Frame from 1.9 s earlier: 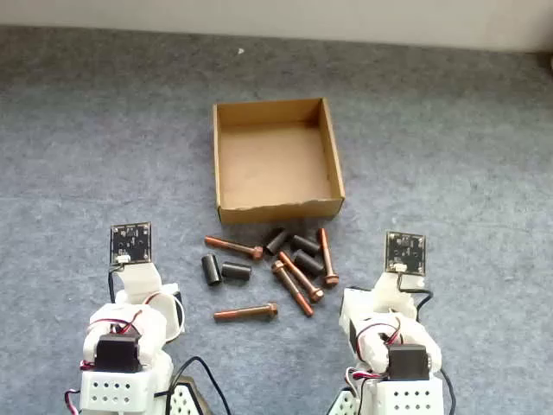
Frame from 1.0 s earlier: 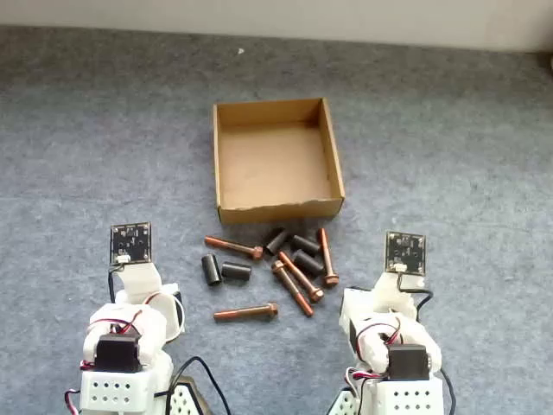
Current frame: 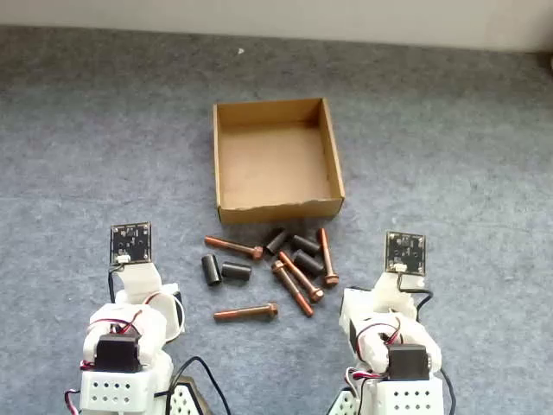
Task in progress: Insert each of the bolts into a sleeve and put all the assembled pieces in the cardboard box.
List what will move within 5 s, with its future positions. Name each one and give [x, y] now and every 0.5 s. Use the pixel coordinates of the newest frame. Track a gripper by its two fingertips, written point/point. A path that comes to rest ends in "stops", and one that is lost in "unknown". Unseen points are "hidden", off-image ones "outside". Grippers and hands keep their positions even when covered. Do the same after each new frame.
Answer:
left gripper: [159, 299]/[152, 299] [166, 300]/[159, 299] [162, 300]/[155, 298] [149, 290]/[143, 290] stops
right gripper: [370, 301]/[377, 302] [370, 301]/[377, 302] [370, 301]/[377, 302] [351, 292]/[358, 289] [360, 266]/[367, 262] [335, 268]/[347, 260] [310, 270]/[327, 257] [297, 272]/[317, 256] [299, 273]/[322, 255] [302, 271]/[325, 255] [305, 269]/[325, 254]

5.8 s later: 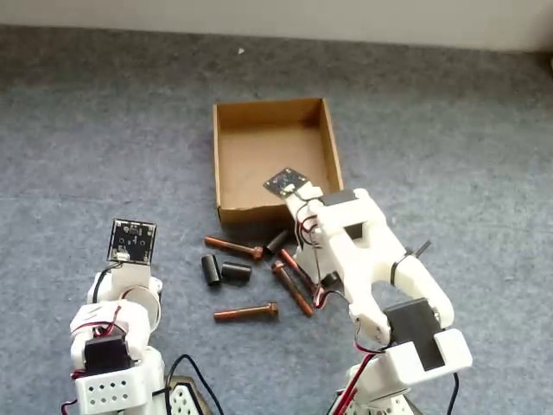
left gripper: [150, 291]/[143, 290] [150, 291]/[143, 290] [159, 288]/[152, 285] [169, 284]/[162, 278] [191, 288]/[184, 277] [225, 300]/[216, 280] [242, 303]/[230, 276] [246, 305]/[232, 276] [246, 316]/[235, 289] [251, 319]/[244, 301] [257, 321]/[254, 311]
right gripper: [309, 266]/[325, 253] [322, 257]/[338, 246] [337, 250]/[353, 243] [352, 243]/[370, 241] [362, 239]/[380, 239] [365, 239]/[383, 239] [370, 239]/[389, 239] stops

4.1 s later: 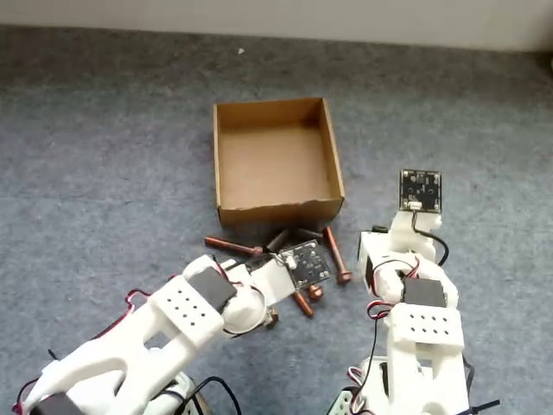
black sleeve: [379, 237] [379, 237] [380, 238] [374, 243] [338, 241] [303, 239] [270, 238] [254, 239] [258, 237] stops
copper bolt: [247, 317] hidden hidden hidden hidden hidden [224, 197] [229, 197] [242, 203] [247, 207] [251, 210]
left gripper: [246, 318]/[236, 292] [252, 320]/[246, 303] [253, 315]/[250, 305] [240, 283]/[235, 275] [241, 247]/[228, 243] [242, 212]/[222, 210] [242, 188]/[216, 190] [247, 190]/[221, 191] [256, 198]/[235, 197] [260, 203]/[239, 201] [263, 207]/[242, 204]
right gripper: [371, 239]/[389, 239] [371, 239]/[389, 239] [371, 241]/[389, 241] [365, 245]/[383, 244] [327, 241]/[347, 237] [290, 237]/[311, 229] [256, 239]/[277, 224] [241, 243]/[259, 223] [246, 241]/[261, 221] stops

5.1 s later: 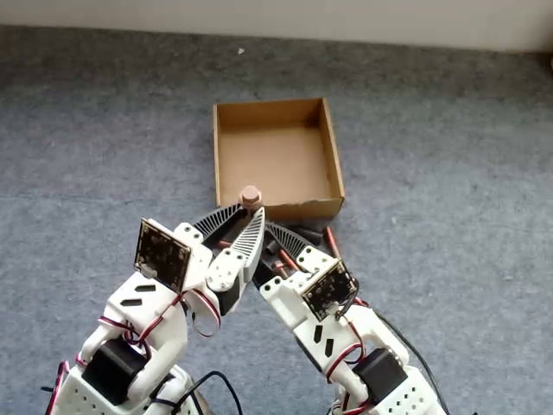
black sleeve: [259, 238] [263, 237] [265, 237] [268, 238] [282, 246] [294, 231] [292, 181] hidden hidden hidden [295, 176]
copper bolt: [251, 211] [255, 220] [260, 227] [268, 234] [282, 244] [294, 228] [292, 178] hidden hidden hidden [296, 167]
left gripper: [264, 207]/[243, 204] [267, 214]/[245, 210] [272, 225]/[247, 216] [269, 241]/[242, 226] [222, 257]/[199, 247] [173, 273]/[157, 268] [163, 280]/[151, 277] [162, 280]/[152, 278] [162, 280]/[152, 278] [162, 280]/[152, 278] [135, 278]/[126, 278]
right gripper: [247, 241]/[264, 222] [251, 240]/[268, 221] [253, 239]/[272, 220] [256, 237]/[277, 220] [269, 243]/[291, 231] [280, 224]/[304, 215] [278, 174]/[302, 167] [280, 160]/[302, 156] [289, 173]/[307, 171] [283, 176]/[309, 173] [253, 216]/[277, 201]

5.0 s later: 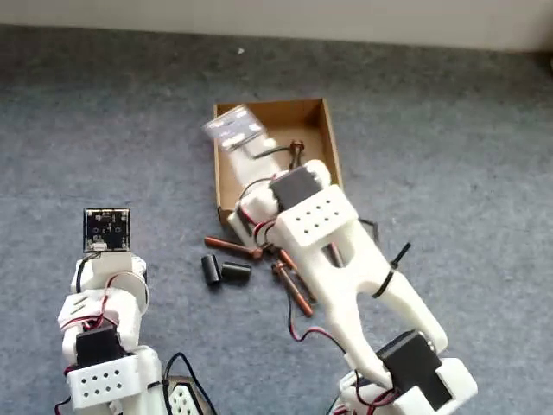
black sleeve: [236, 273] hidden hidden hidden hidden hidden [327, 227] [332, 225] [340, 221] [352, 215] [352, 215]
left gripper: [135, 278]/[126, 278] [135, 278]/[126, 278] [135, 278]/[126, 278] [135, 278]/[126, 278] [135, 278]/[126, 278] [135, 278]/[126, 278] [132, 274]/[123, 274] [140, 265]/[130, 263] [164, 250]/[153, 241] [193, 237]/[181, 219] [224, 247]/[219, 223]
right gripper: [253, 216]/[277, 201] [223, 272]/[240, 252] [226, 282]/[241, 260] [232, 277]/[241, 262] [265, 259]/[278, 247] [298, 241]/[314, 233] [316, 232]/[334, 227] [324, 227]/[342, 224] [331, 223]/[349, 220] [342, 217]/[361, 215] [342, 217]/[361, 215]

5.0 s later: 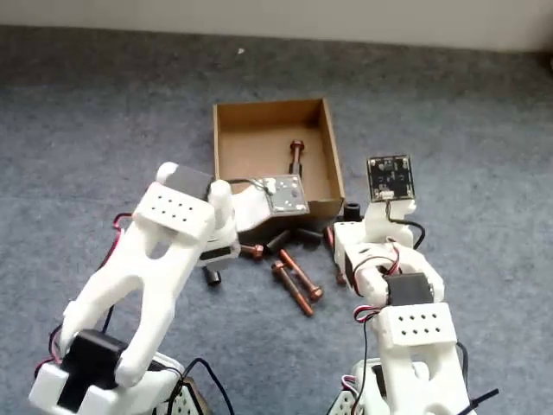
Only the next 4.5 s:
black sleeve: [352, 215] [355, 214] [358, 214] [358, 214] [358, 212] [359, 210] [342, 211] [289, 228] [266, 241] [259, 250]
copper bolt: [234, 247] hidden hidden hidden hidden hidden [226, 202] [217, 196] [241, 210] [248, 215]
left gripper: [224, 247]/[219, 223] [238, 255]/[236, 232] [245, 255]/[245, 240] [246, 239]/[245, 230] [245, 220]/[238, 212] [244, 205]/[230, 198] [239, 189]/[219, 183] [224, 180]/[201, 180] [248, 194]/[225, 193] [256, 199]/[232, 198]
right gripper: [342, 217]/[361, 215] [345, 215]/[365, 215] [348, 214]/[367, 214] [347, 214]/[367, 214] [347, 213]/[368, 213] [348, 211]/[370, 211] [329, 211]/[353, 210] [276, 230]/[300, 220] [253, 247]/[271, 228] [246, 260]/[261, 235]

